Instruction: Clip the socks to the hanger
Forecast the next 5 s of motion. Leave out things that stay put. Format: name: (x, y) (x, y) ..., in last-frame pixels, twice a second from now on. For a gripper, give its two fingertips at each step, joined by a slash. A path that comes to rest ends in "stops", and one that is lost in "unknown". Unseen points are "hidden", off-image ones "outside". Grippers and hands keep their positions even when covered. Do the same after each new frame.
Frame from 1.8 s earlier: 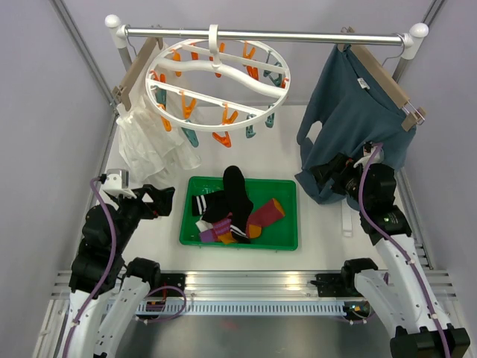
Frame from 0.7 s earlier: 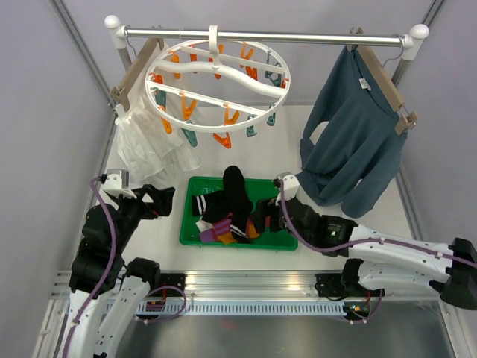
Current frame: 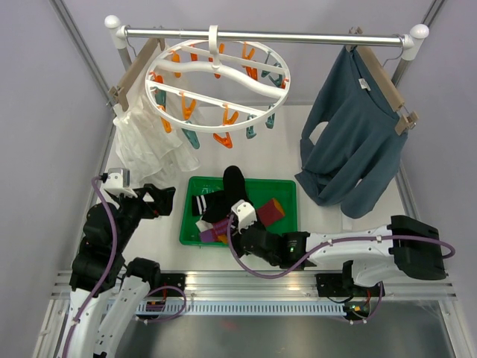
black sock with white stripes: (238, 202) (238, 202) (238, 203) (235, 209) (234, 216) (235, 224) (229, 227) (228, 227) (225, 229) (225, 218) (222, 210)
robot's left gripper: (148, 188)/(173, 187) (150, 188)/(175, 188) (173, 184)/(193, 189) (203, 176)/(213, 194) (230, 191)/(230, 212) (234, 199)/(230, 222) (241, 209)/(235, 226) (243, 219)/(240, 228) (243, 221)/(243, 221) (240, 210)/(240, 210) (231, 195)/(231, 195)
robot's right gripper: (231, 239)/(245, 227) (235, 236)/(243, 229) (243, 221)/(243, 221) (247, 204)/(247, 204) (248, 212)/(248, 212) (243, 227)/(243, 227) (237, 221)/(237, 221) (238, 216)/(238, 216) (240, 213)/(240, 213) (254, 192)/(271, 170) (253, 166)/(275, 149)

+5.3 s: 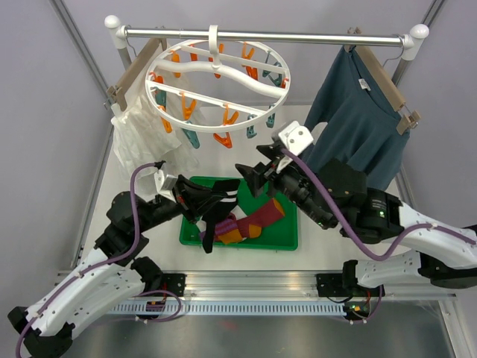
black sock with white stripes: (219, 207) (216, 207) (216, 207) (216, 207) (216, 207) (217, 202) (218, 196) (219, 192) (219, 190) (218, 189) (218, 187)
robot's left gripper: (227, 192)/(227, 192) (223, 189)/(223, 189) (223, 189)/(223, 189) (223, 189)/(223, 189) (222, 189)/(222, 189) (220, 181)/(220, 181) (218, 173)/(218, 173) (221, 168)/(221, 168) (223, 167)/(223, 167) (222, 166)/(222, 166) (222, 163)/(222, 163)
robot's right gripper: (237, 163)/(257, 146) (222, 150)/(247, 139) (215, 146)/(244, 135) (206, 142)/(236, 132) (215, 136)/(231, 132) (220, 136)/(229, 134) (221, 138)/(230, 136) stops

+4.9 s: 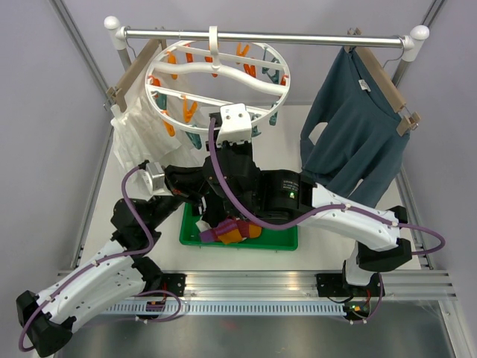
black sock with white stripes: (218, 188) (220, 184) (223, 179) (223, 177) (220, 173) (213, 164) (213, 163) (218, 163) (227, 163) stops
robot's left gripper: (222, 164)/(222, 164) (223, 160)/(223, 160) (223, 157)/(223, 157) (223, 156)/(223, 156) (218, 152)/(220, 154) (186, 141)/(191, 143) (166, 158)/(173, 158) (164, 170)/(171, 170) (163, 172)/(171, 172) (164, 172)/(171, 172) (167, 173)/(175, 174)
robot's right gripper: (224, 137)/(233, 135) (224, 137)/(232, 136) (224, 138)/(232, 136) (222, 138)/(231, 137) (212, 150)/(242, 143) (247, 179)/(274, 170) (222, 225)/(236, 211) (209, 226)/(217, 213) (204, 221)/(211, 210) (213, 215)/(213, 215) (225, 202)/(225, 202)

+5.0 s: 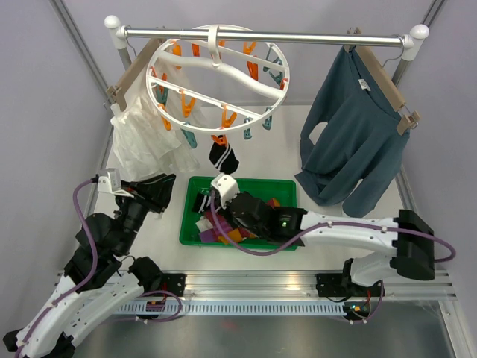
black sock with white stripes: (225, 162) (234, 161) (238, 162) (234, 164) (229, 164) (224, 163) (219, 163) stops
black sock with white stripes: (218, 204) (244, 203) (263, 198) (275, 193) (282, 190) (286, 187) (290, 184) stops
robot's left gripper: (167, 173)/(174, 174) (170, 174)/(178, 174) (174, 174)/(182, 175) stops
robot's right gripper: (222, 206)/(222, 206) (259, 185)/(259, 185) (300, 170)/(300, 170) (306, 171)/(320, 172) (275, 185)/(291, 179) (255, 212)/(263, 202) (257, 212)/(264, 200) (258, 206)/(264, 195) (258, 206)/(264, 196) (259, 209)/(263, 199) (263, 202)/(263, 202)

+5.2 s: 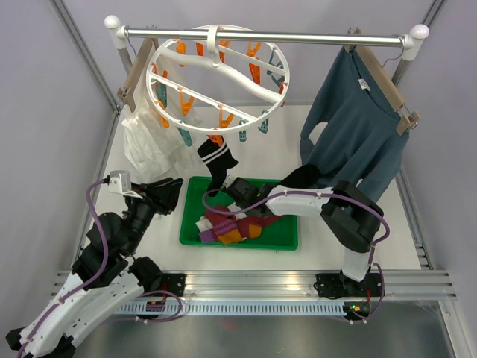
black sock with white stripes: (218, 162) (218, 164) (224, 165) (224, 166) (224, 165) (228, 164) (232, 165) (230, 165) (225, 165) (219, 165) (215, 165)
black sock with white stripes: (291, 183) (288, 186) (280, 191) (279, 187) (278, 194) (269, 192) (268, 195) (264, 194) (258, 195) (243, 191) (225, 186)
robot's left gripper: (173, 177)/(181, 178) (176, 176)/(184, 178) (200, 183)/(205, 192) (228, 179)/(233, 191) (244, 176)/(249, 189) (251, 177)/(254, 190) (255, 174)/(257, 187) (256, 180)/(256, 182) (248, 185)/(248, 185) (235, 182)/(235, 182) (223, 174)/(223, 174)
robot's right gripper: (263, 202)/(263, 202) (267, 189)/(267, 189) (278, 178)/(278, 178) (286, 171)/(286, 171) (281, 174)/(281, 174) (276, 175)/(276, 175) (272, 176)/(272, 176) (272, 176)/(272, 176) (273, 168)/(284, 159) (255, 163)/(269, 147) (234, 163)/(246, 144)

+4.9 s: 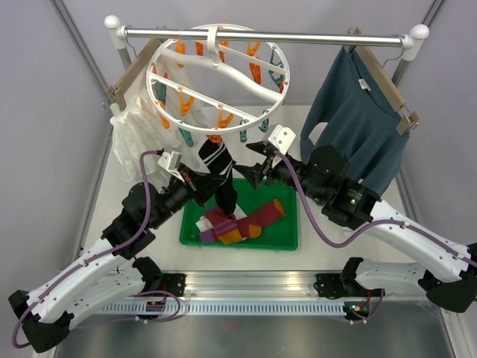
black sock with white stripes: (216, 165) (211, 163) (208, 163) (205, 162) (203, 161) (201, 161) (205, 165) stops
black sock with white stripes: (226, 186) (220, 183) (217, 181) (216, 181) (216, 179) (215, 179) (228, 179) (235, 177) (237, 174) stops
robot's left gripper: (224, 175)/(224, 175) (217, 169)/(217, 169) (215, 166)/(215, 166) (214, 166)/(214, 166) (214, 165)/(214, 165) (214, 165)/(214, 165) (225, 174)/(225, 174) (233, 174)/(233, 174) (232, 166)/(232, 166) (228, 161)/(228, 161) (227, 160)/(227, 160)
robot's right gripper: (234, 164)/(247, 145) (234, 158)/(247, 137) (230, 154)/(242, 132) (226, 148)/(238, 126) (225, 142)/(233, 127) (223, 137)/(228, 129) (225, 136)/(230, 130) (225, 137)/(229, 131) (224, 140)/(228, 135) stops

